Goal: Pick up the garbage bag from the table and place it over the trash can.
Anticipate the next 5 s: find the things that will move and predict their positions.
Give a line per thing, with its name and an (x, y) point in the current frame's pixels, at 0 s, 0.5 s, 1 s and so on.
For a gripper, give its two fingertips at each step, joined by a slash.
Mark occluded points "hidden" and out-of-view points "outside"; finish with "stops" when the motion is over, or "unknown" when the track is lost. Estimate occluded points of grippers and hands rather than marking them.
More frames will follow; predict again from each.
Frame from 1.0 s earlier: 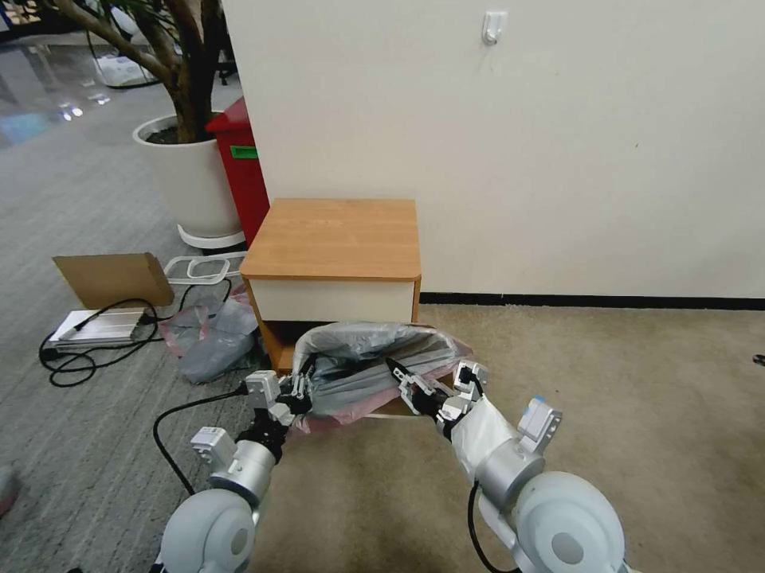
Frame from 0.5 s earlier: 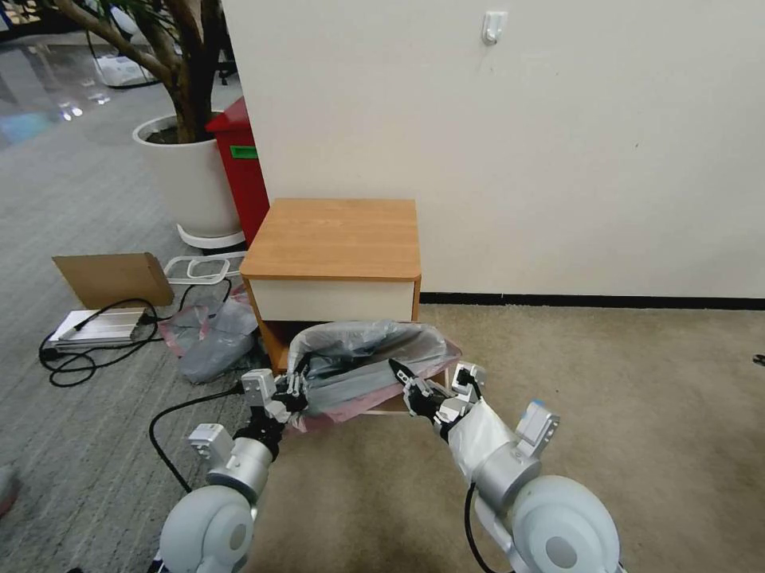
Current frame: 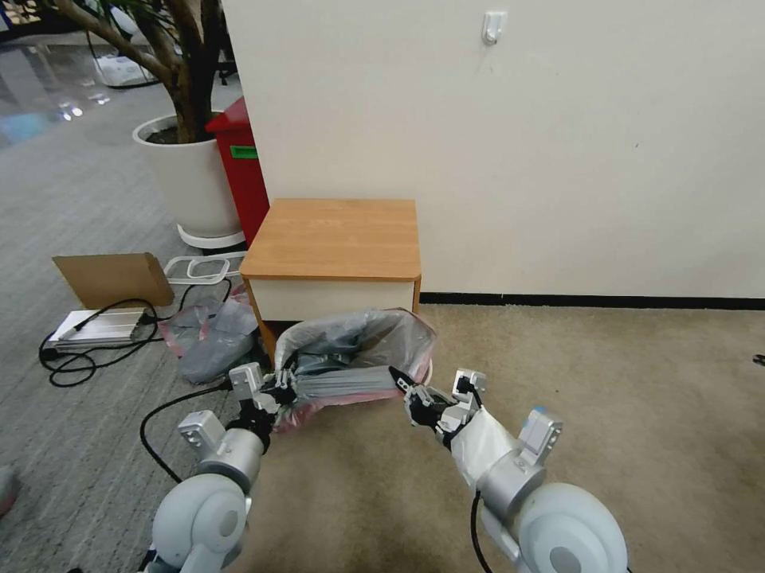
gray garbage bag: (353, 362) (344, 358) (345, 356) (349, 359) (357, 362) (363, 365) (366, 368) (369, 371) (371, 384) (373, 398) (376, 410)
white trash can: (355, 361) (345, 357) (343, 356) (345, 358) (356, 361) (363, 364) (365, 368) (367, 371) (370, 385) (372, 399) (376, 411)
robot's left gripper: (293, 352)/(295, 351) (287, 353)/(289, 352) (285, 353)/(287, 352) (287, 356)/(289, 355) (298, 359)/(300, 358) (316, 370)/(319, 368) (322, 372)/(324, 371) (306, 369)/(307, 368) (288, 375)/(290, 374) (309, 373)/(311, 374) (321, 376)/(323, 377)
robot's right gripper: (394, 368)/(394, 368) (402, 373)/(402, 373) (420, 367)/(420, 367) (425, 372)/(425, 372) (431, 374)/(431, 374) (446, 366)/(446, 366) (464, 374)/(463, 374) (478, 369)/(458, 375) (527, 350)/(476, 360) (460, 285)/(424, 310) (387, 372)/(384, 376)

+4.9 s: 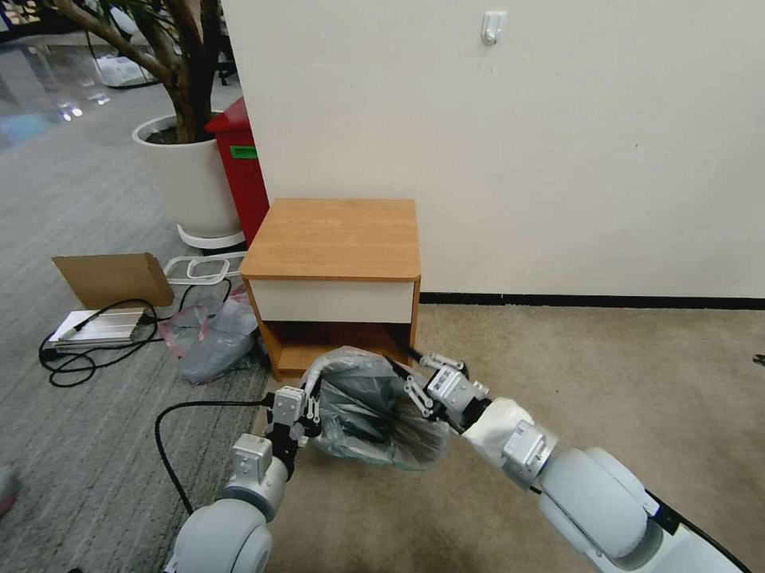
gray garbage bag: (374, 408) (383, 418) (392, 428) (400, 438) (382, 423) (409, 451) (405, 472) (399, 469) stops
white trash can: (374, 409) (383, 419) (392, 429) (400, 439) (382, 424) (406, 452) (402, 474) (396, 473) stops
robot's left gripper: (319, 376)/(322, 377) (332, 379)/(335, 379) (343, 385)/(346, 386) (347, 391)/(349, 392) (322, 391)/(324, 391) (340, 424)/(342, 424) (338, 441)/(340, 441) (326, 439)/(349, 437) (305, 432)/(353, 428) (265, 378)/(318, 384) (265, 379)/(317, 385)
robot's right gripper: (392, 355)/(386, 363) (378, 412)/(378, 412) (376, 413)/(376, 413) (380, 414)/(379, 414) (390, 412)/(390, 412) (423, 348)/(416, 352) (459, 347)/(423, 359) (472, 353)/(421, 367) (473, 361)/(421, 372) (531, 381)/(474, 382) (531, 381)/(474, 381)

